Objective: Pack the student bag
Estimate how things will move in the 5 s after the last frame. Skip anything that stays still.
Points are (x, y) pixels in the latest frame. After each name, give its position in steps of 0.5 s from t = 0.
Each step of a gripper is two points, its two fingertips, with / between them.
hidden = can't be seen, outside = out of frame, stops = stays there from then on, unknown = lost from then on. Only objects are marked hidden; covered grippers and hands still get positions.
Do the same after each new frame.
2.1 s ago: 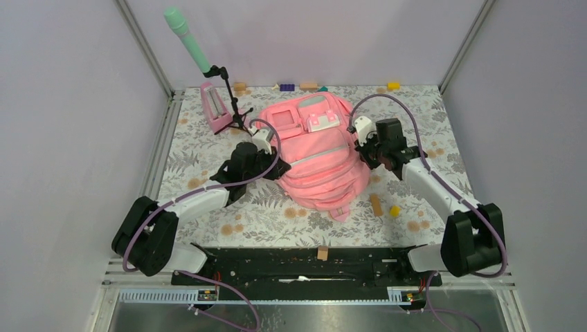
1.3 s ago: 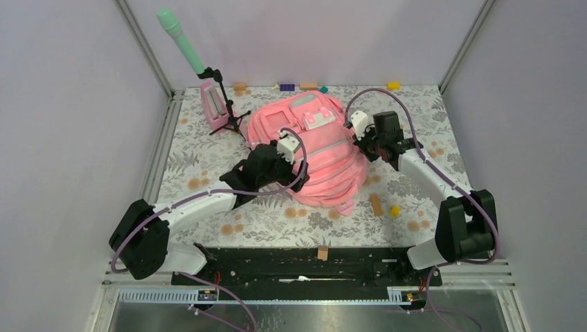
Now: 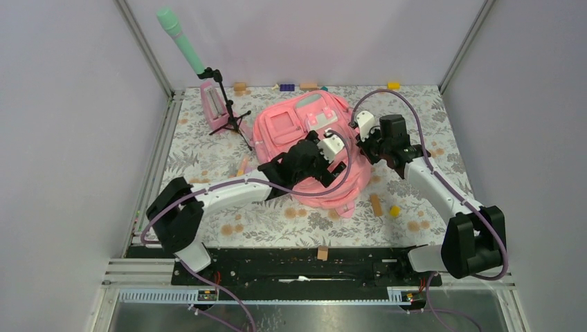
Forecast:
pink backpack: (314, 149) (313, 150) (309, 153) (307, 157) (304, 159) (301, 165) (301, 173) stops
robot's left gripper: (319, 149)/(337, 170) (332, 158)/(333, 160) (322, 166)/(322, 166) (318, 172)/(319, 173) (317, 175)/(317, 175) (310, 182)/(311, 183) (306, 187)/(306, 188) stops
robot's right gripper: (362, 150)/(362, 150) (362, 151)/(362, 151) (360, 154)/(360, 154) (355, 146)/(355, 146) (349, 142)/(349, 142) (355, 134)/(371, 122) (340, 150)/(352, 145) (329, 169)/(336, 174) (335, 163)/(339, 170) (326, 171)/(330, 180) (330, 166)/(332, 175)

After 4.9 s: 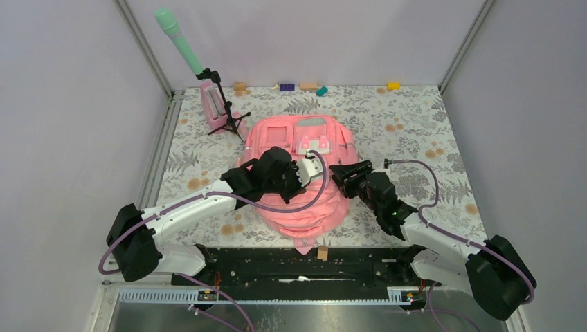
robot's left gripper: (305, 190)/(306, 190) (305, 189)/(306, 190) (306, 189)/(306, 190) (306, 190)/(306, 190) (306, 190)/(306, 191) (306, 191)/(306, 191) (310, 191)/(310, 192) (321, 188)/(321, 188) (320, 188)/(321, 188) (307, 187)/(307, 187) (296, 185)/(296, 186)
robot's right gripper: (330, 166)/(333, 175) (328, 165)/(329, 172) (333, 164)/(334, 168) (333, 164)/(333, 168) (331, 167)/(333, 171) (332, 169)/(332, 171) (339, 174)/(340, 176) (343, 179)/(343, 179) (347, 181)/(348, 181) (340, 186)/(358, 183) (325, 188)/(340, 170)

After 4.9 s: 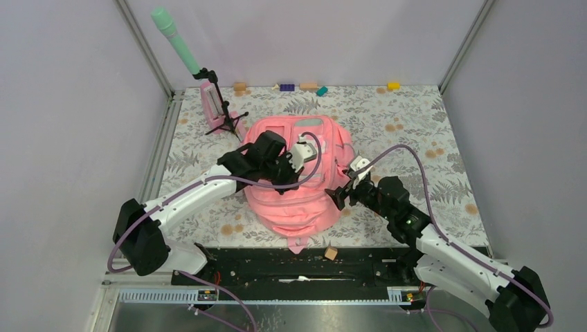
robot's left gripper: (297, 185)/(297, 186) (293, 185)/(293, 185) (291, 185)/(292, 185) (291, 185)/(292, 185) (291, 185)/(292, 185) (294, 185)/(294, 185) (299, 187)/(300, 188) (308, 175)/(319, 185) (270, 167)/(291, 178) (262, 171)/(275, 172) (260, 170)/(270, 170)
robot's right gripper: (325, 189)/(342, 171) (320, 182)/(331, 164) (317, 184)/(326, 163) (314, 186)/(321, 167) (318, 183)/(319, 180) (319, 186)/(319, 186) (315, 193)/(315, 193) (316, 194)/(316, 194) (318, 196)/(318, 196) stops

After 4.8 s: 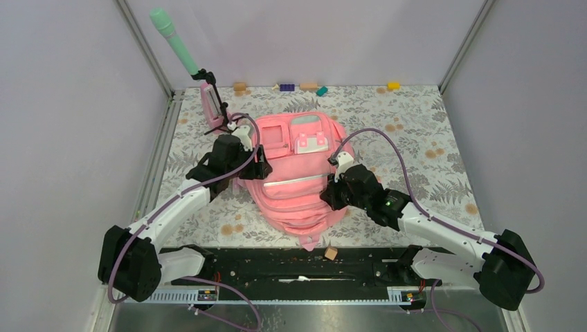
robot's left gripper: (257, 168)/(271, 169) (260, 174)/(271, 174) (268, 177)/(268, 177) (269, 176)/(269, 176) (268, 176)/(268, 176) (268, 176)/(269, 176) (268, 175)/(269, 175) (266, 169)/(267, 169) (255, 162)/(276, 163) (275, 175)/(292, 196) (274, 181)/(290, 202)
robot's right gripper: (322, 195)/(322, 195) (323, 196)/(323, 196) (325, 195)/(325, 195) (321, 198)/(321, 198) (304, 202)/(304, 202) (280, 207)/(280, 207) (268, 203)/(268, 203) (263, 197)/(263, 197) (276, 183)/(288, 175) (327, 177)/(344, 174) (330, 188)/(345, 186)

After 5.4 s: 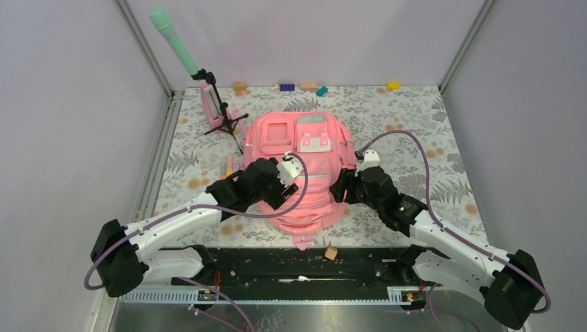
pink backpack: (300, 172) (300, 172) (300, 172) (300, 172) (300, 172) (300, 172) (305, 172) (329, 175) stops
robot's left gripper: (274, 178)/(286, 194) (274, 175)/(287, 190) (276, 171)/(289, 185) (284, 171)/(285, 171) (283, 168)/(284, 169) (282, 166)/(283, 167) (285, 159)/(288, 161) (248, 150)/(275, 159) (226, 190)/(251, 185) (227, 191)/(247, 186) (232, 189)/(245, 186)
robot's right gripper: (330, 188)/(345, 186) (331, 190)/(345, 189) (330, 192)/(344, 193) (330, 187)/(345, 183) (313, 173)/(324, 157) (308, 175)/(316, 159) (319, 156)/(320, 155) (349, 154)/(349, 154) (349, 158)/(350, 158) stops

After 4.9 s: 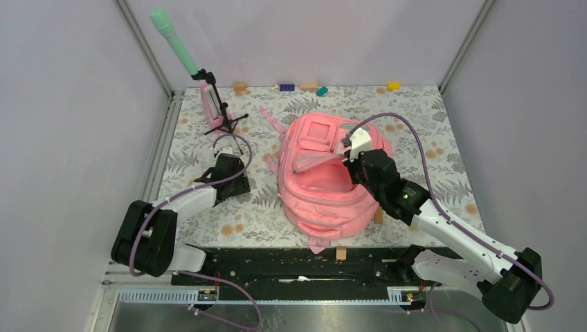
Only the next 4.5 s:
lilac marker: hidden hidden hidden (258, 175) (296, 188) (325, 187) (333, 181) (335, 175) hidden (335, 170)
robot's left gripper: (231, 189)/(246, 186) (235, 188)/(243, 186) (239, 188)/(243, 187) (253, 190)/(257, 190) (285, 204)/(289, 206) (315, 197)/(319, 200) (312, 186)/(315, 190) (317, 177)/(320, 182) (315, 170)/(324, 184) (306, 166)/(320, 185)

